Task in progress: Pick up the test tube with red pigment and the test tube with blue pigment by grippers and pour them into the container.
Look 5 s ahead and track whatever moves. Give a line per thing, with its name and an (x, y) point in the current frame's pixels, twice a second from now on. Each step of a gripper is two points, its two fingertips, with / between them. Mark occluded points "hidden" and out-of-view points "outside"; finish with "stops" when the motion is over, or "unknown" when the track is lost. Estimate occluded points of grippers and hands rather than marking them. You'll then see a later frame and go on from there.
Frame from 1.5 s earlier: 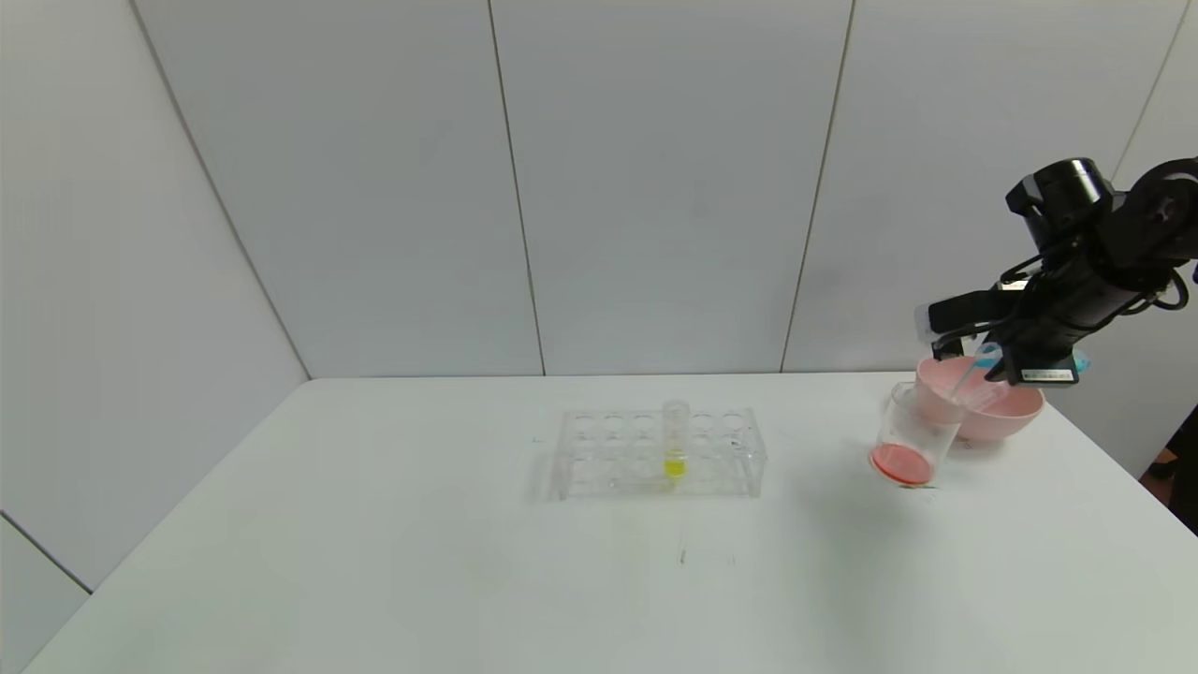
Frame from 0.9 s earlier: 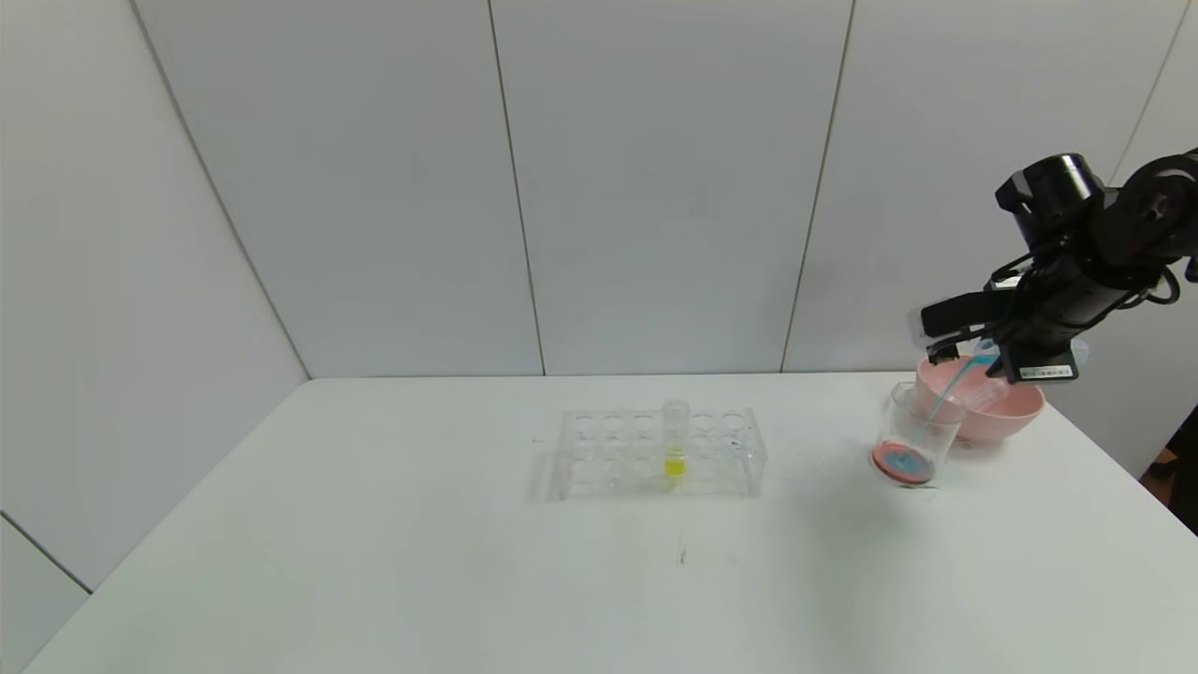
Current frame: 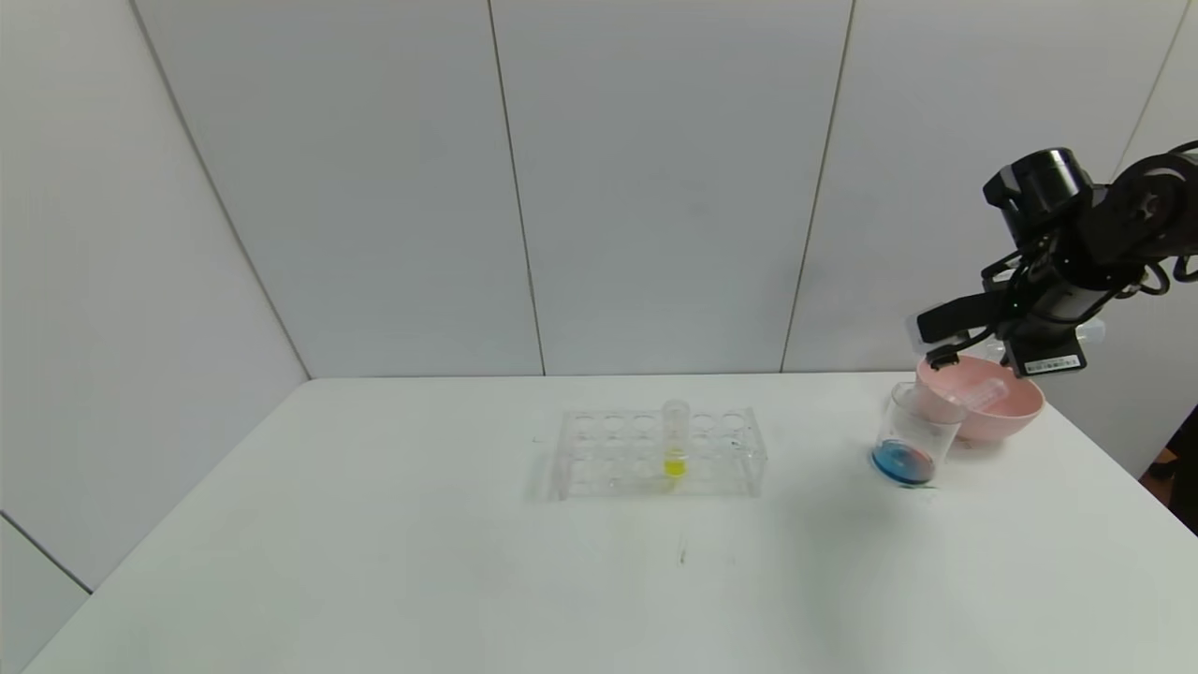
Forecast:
clear test tube for blue pigment: (1046, 339) (1052, 334) (1057, 330) (1042, 356) (1024, 386) (1038, 364) (1076, 388) (1050, 366) (1022, 370) (994, 382) (981, 388)
robot's right gripper: (1007, 358)/(999, 336) (1015, 354)/(1005, 332) (1016, 352)/(1007, 330) (1001, 377)/(1001, 355) (993, 365)/(1003, 352) (1023, 315)/(1042, 312) (1068, 351)/(1089, 349) (1045, 333)/(1065, 331) (1000, 324)/(1020, 324) (987, 326)/(1020, 325) (963, 302)/(1019, 302)

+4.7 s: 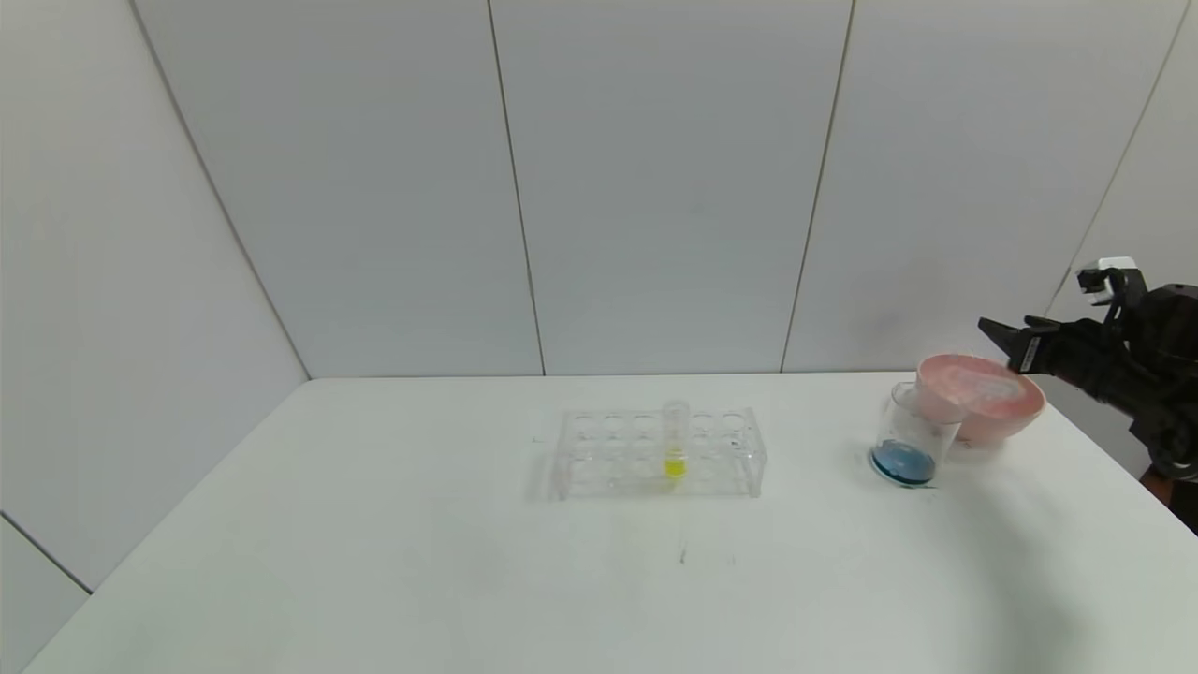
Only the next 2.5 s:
robot's right gripper: (985, 321)/(1028, 319) (944, 294)/(1005, 294) (965, 293)/(1042, 289) outside outside outside

